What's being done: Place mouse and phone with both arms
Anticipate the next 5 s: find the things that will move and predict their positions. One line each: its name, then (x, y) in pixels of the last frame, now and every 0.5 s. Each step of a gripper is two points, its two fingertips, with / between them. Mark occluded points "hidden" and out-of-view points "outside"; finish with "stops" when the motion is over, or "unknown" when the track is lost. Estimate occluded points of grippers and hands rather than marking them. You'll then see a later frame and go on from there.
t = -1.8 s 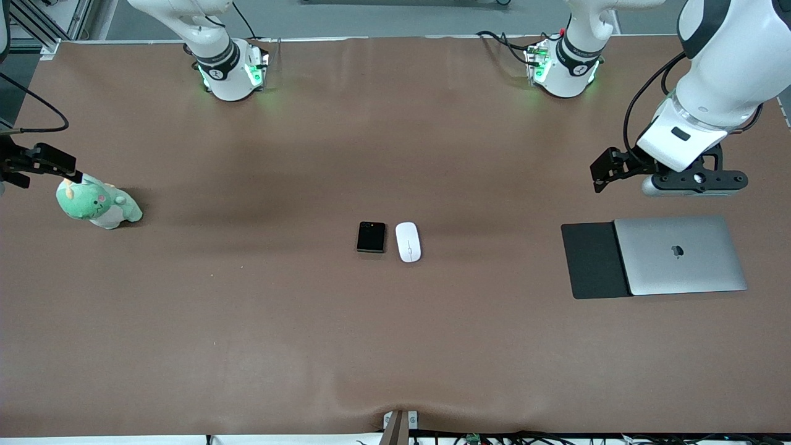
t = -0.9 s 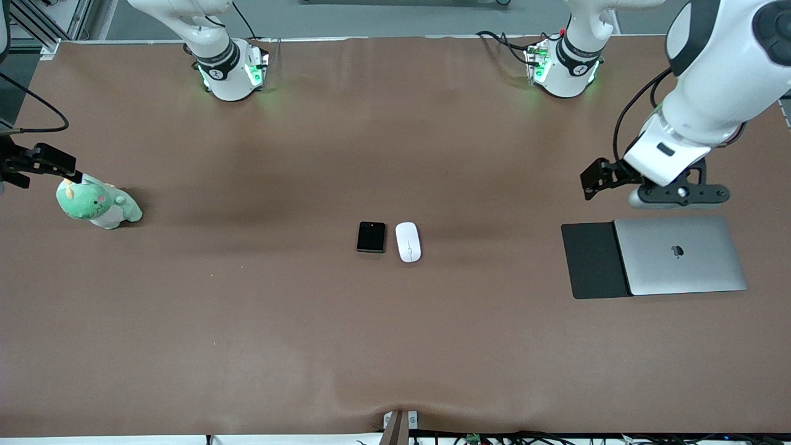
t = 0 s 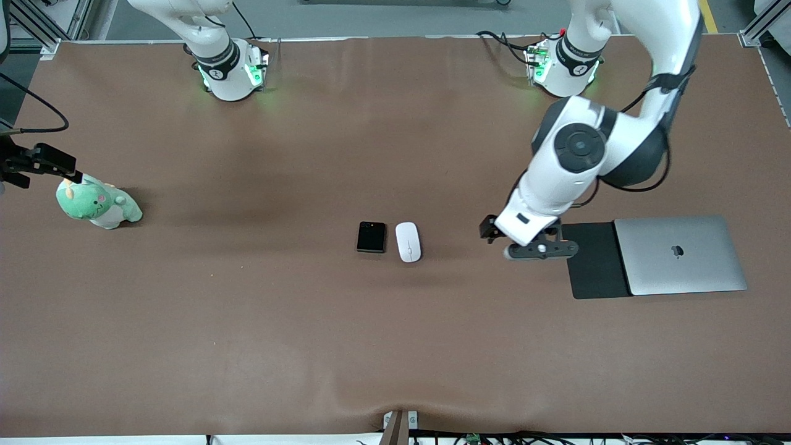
white computer mouse: (408, 241) (408, 241) hidden hidden hidden hidden hidden hidden hidden hidden (564, 256)
robot's left gripper: (491, 240)/(530, 238) (439, 245)/(474, 242) (412, 250)/(445, 246) (400, 248)/(433, 245) (396, 250)/(428, 248) (394, 250)/(426, 248) (393, 248)/(421, 246) (398, 252)/(418, 250) (427, 258)/(449, 255) (504, 263)/(527, 261) (561, 266)/(584, 266)
robot's right gripper: (30, 183)/(79, 179) (30, 183)/(79, 179) (30, 183)/(79, 179) (30, 183)/(79, 179) (29, 183)/(78, 179) (29, 183)/(78, 179) (28, 183)/(76, 178) (27, 183)/(76, 178) (111, 204)/(157, 195) (275, 224)/(314, 221) (342, 234)/(376, 233)

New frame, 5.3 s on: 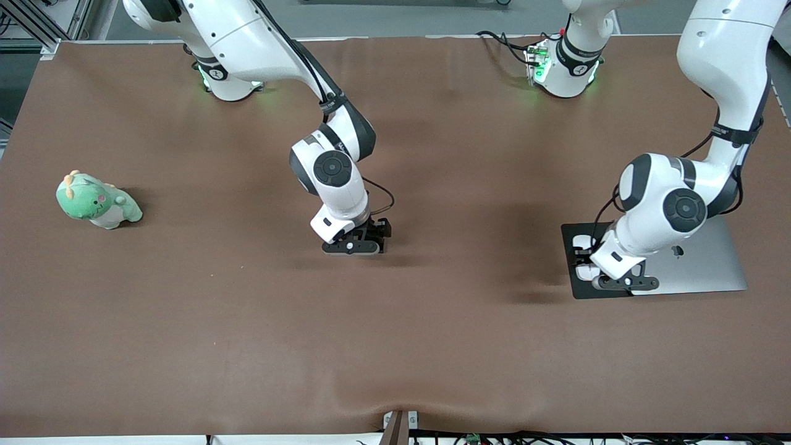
small black phone: (371, 236) (371, 236) (371, 236) (371, 236) (303, 235) (225, 233) (144, 228) (133, 221) (153, 216) (166, 215) (173, 216)
robot's left gripper: (574, 265)/(596, 265) (589, 269)/(610, 269) (579, 271)/(599, 271) (576, 272)/(605, 273) (576, 277)/(611, 279) (566, 252)/(605, 254) (572, 221)/(618, 222) (586, 210)/(635, 210) (585, 196)/(635, 196) (582, 174)/(633, 176) (579, 169)/(628, 172)
robot's right gripper: (347, 240)/(380, 239) (353, 238)/(385, 239) (358, 235)/(389, 236) (358, 240)/(384, 240) (313, 248)/(342, 251) (210, 231)/(243, 232) (128, 225)/(161, 227) (121, 217)/(149, 220) (142, 212)/(167, 216) (155, 211)/(179, 214) (160, 214)/(184, 215)

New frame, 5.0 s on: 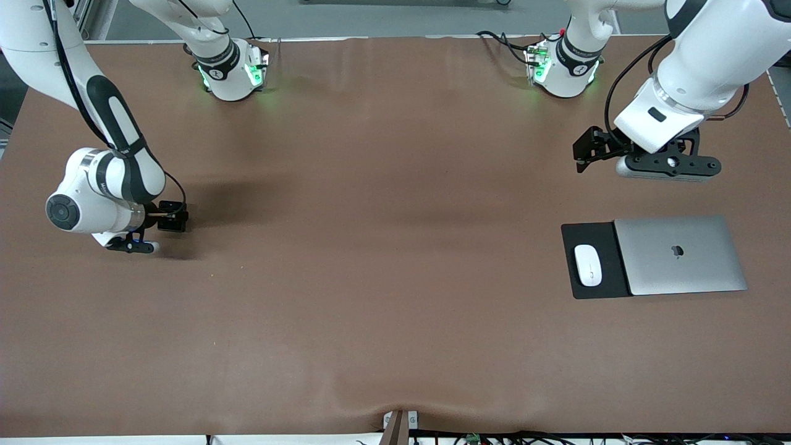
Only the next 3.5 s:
robot's right gripper: (160, 214)/(184, 215) (145, 216)/(175, 218) (97, 228)/(135, 231) (50, 216)/(98, 217) (31, 184)/(82, 186) (32, 188)/(83, 189) stops

